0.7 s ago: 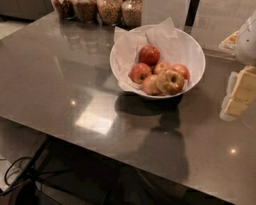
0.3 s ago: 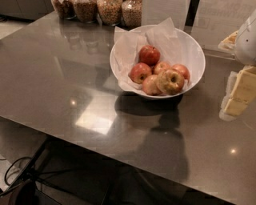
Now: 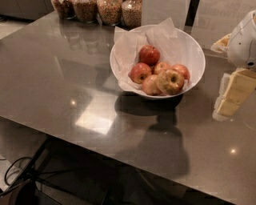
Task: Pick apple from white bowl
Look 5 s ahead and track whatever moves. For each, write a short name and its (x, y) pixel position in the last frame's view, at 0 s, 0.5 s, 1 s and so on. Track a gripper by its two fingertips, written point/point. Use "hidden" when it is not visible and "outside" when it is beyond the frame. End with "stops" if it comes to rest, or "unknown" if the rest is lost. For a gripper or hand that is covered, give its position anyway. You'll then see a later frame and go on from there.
yellow-brown apple: (170, 82) (170, 82) (170, 82) (170, 82) (170, 82) (170, 82) (171, 82) (172, 82) (172, 81) (173, 72) (172, 56)
gripper with yellow fingers: (218, 118)/(212, 48) (207, 120)/(199, 54) (192, 114)/(187, 51) (179, 110)/(175, 50) (171, 112)/(167, 58) (169, 109)/(166, 61) (168, 103)/(165, 67) (168, 98)/(164, 72) (169, 98)/(164, 72) (170, 88)/(166, 62) (170, 71)/(166, 45)

